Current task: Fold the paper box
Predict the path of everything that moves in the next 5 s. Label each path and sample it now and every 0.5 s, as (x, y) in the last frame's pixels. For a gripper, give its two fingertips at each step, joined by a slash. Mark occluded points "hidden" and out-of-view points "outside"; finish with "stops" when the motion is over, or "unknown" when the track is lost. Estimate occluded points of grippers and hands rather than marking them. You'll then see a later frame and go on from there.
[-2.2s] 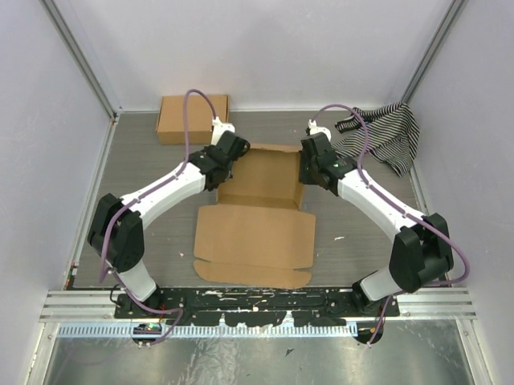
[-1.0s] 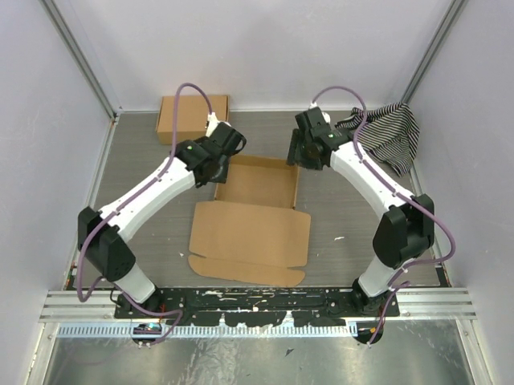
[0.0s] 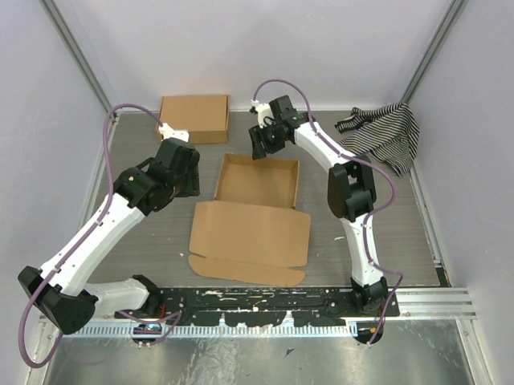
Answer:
brown cardboard box with lid flaps: (252, 222) (240, 222) (235, 193) (240, 199) (241, 201) (246, 200) (255, 199) (259, 199) stops
robot's left gripper: (179, 184)/(196, 184) (179, 185)/(195, 185) (190, 191)/(206, 192) (197, 199)/(222, 196) (186, 210)/(197, 204) (179, 212)/(191, 206) (179, 200)/(197, 193) (191, 166)/(205, 160) (202, 170)/(214, 164) (208, 171)/(219, 166) (213, 167)/(222, 162)
robot's right gripper: (253, 158)/(264, 153) (256, 166)/(262, 163) (295, 200)/(300, 199) (266, 209)/(290, 210) (278, 185)/(295, 181) (279, 187)/(283, 186) (302, 215)/(302, 215) (290, 181)/(314, 187) (305, 162)/(324, 171) (301, 168)/(310, 173) (300, 164)/(306, 166)

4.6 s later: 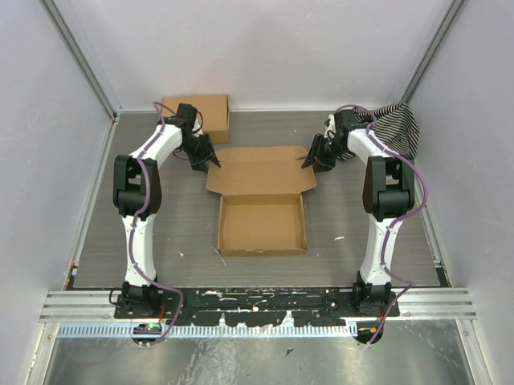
brown cardboard box with lid flaps: (262, 199) (263, 199) (262, 200) (262, 197) (260, 185) (258, 176) (265, 170) (269, 152) (257, 168) stops
robot's left gripper: (209, 171)/(219, 166) (218, 161)/(226, 156) (224, 161)/(232, 160) (221, 158)/(221, 158) (221, 134)/(221, 134) (225, 132)/(225, 132) (211, 129)/(229, 130) (199, 123)/(215, 124) (202, 132)/(217, 132) (193, 131)/(208, 133) (207, 133)/(214, 134)
robot's right gripper: (302, 167)/(310, 171) (297, 162)/(303, 164) (297, 165)/(302, 166) (296, 164)/(304, 165) (295, 158)/(304, 159) (304, 149)/(308, 150) (313, 145)/(313, 145) (314, 117)/(314, 117) (302, 134)/(302, 134) (299, 134)/(299, 134) (298, 136)/(298, 136)

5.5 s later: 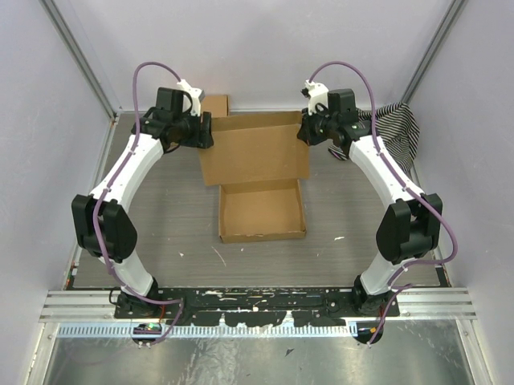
brown cardboard box with lid flaps: (259, 174) (259, 175) (264, 183) (266, 182) (268, 179) (268, 171) (268, 162) (268, 151) (267, 159) (266, 172) (265, 169)
robot's left gripper: (196, 140)/(212, 142) (204, 141)/(212, 142) (217, 142)/(219, 143) (213, 155)/(219, 156) (215, 155)/(219, 154) (222, 145)/(222, 145) (224, 140)/(224, 140) (227, 123)/(227, 123) (227, 136)/(227, 136) (224, 151)/(226, 151) (230, 146)/(230, 146)
robot's right gripper: (298, 136)/(298, 136) (299, 137)/(299, 137) (302, 142)/(302, 142) (304, 140)/(304, 140) (306, 138)/(306, 138) (305, 137)/(307, 137) (308, 143)/(308, 143) (311, 114)/(311, 114) (310, 126)/(310, 126) (310, 139)/(311, 139) (316, 143)/(317, 143)

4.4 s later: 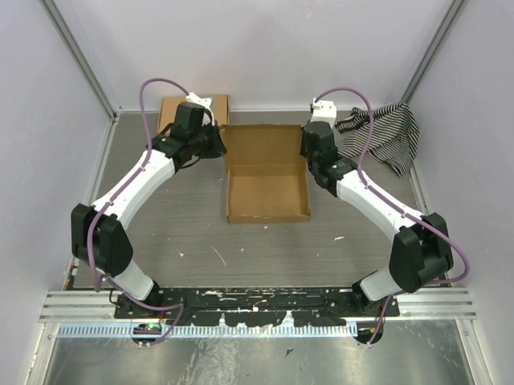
brown cardboard box with lid flaps: (267, 172) (265, 169) (263, 167) (264, 173) (260, 178) (260, 178) (259, 183) (258, 190) (258, 193) (257, 195) (260, 185)
robot's left gripper: (224, 150)/(225, 150) (229, 147)/(230, 147) (228, 139)/(228, 139) (220, 153)/(220, 153) (217, 157)/(217, 157) (218, 158)/(218, 158) (213, 165)/(219, 166) (194, 186)/(208, 187) (191, 184)/(209, 184) (211, 186)/(226, 187) (219, 185)/(231, 186)
robot's right gripper: (310, 138)/(310, 138) (317, 145)/(317, 145) (306, 136)/(311, 137) (303, 160)/(321, 163) (313, 153)/(332, 156) (292, 108)/(308, 110) (279, 148)/(292, 149) (275, 163)/(288, 164) (275, 185)/(291, 186) (285, 197)/(301, 199) (285, 185)/(300, 189)

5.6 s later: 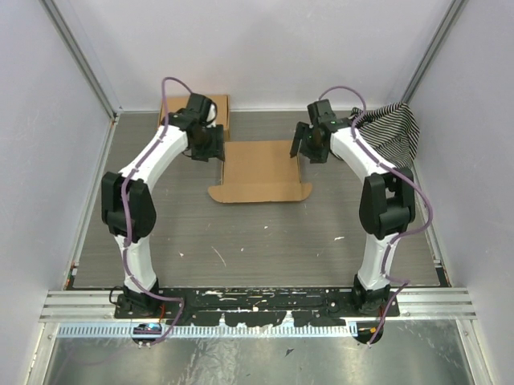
robot's left gripper: (208, 160)/(223, 159) (208, 192)/(222, 189) (208, 189)/(222, 187) (216, 191)/(229, 190) (221, 198)/(231, 196) (221, 197)/(233, 195) (221, 193)/(237, 191) (225, 194)/(240, 192) (229, 196)/(239, 193) (229, 197)/(234, 196) (226, 199)/(231, 197)
robot's right gripper: (292, 157)/(310, 161) (295, 186)/(318, 190) (292, 186)/(314, 189) (289, 188)/(311, 191) (287, 190)/(304, 192) (291, 190)/(311, 192) (288, 190)/(309, 192) (287, 185)/(308, 186) (288, 187)/(305, 188) (294, 189)/(304, 190) (295, 187)/(303, 188)

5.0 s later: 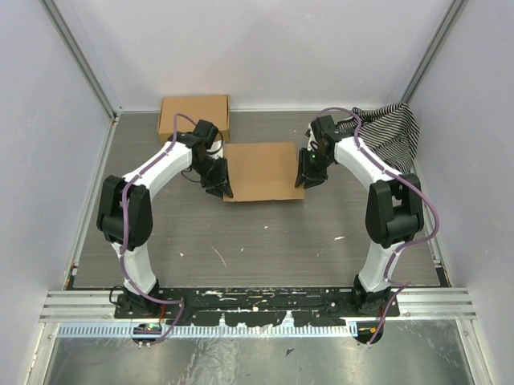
brown cardboard box with lid flaps: (262, 172) (261, 177) (262, 178) (262, 179) (262, 179) (260, 179) stops
robot's left gripper: (226, 197)/(232, 196) (224, 202)/(230, 201) (227, 202)/(232, 200) (219, 209)/(226, 207) (217, 209)/(224, 208) stops
robot's right gripper: (296, 186)/(303, 188) (293, 190)/(302, 193) (291, 193)/(307, 197) (291, 196)/(306, 200) (291, 198)/(303, 201) (287, 197)/(298, 200) (293, 197)/(307, 200) (292, 199)/(306, 202) (287, 198)/(298, 200) (288, 200)/(296, 202) (289, 202)/(295, 204)

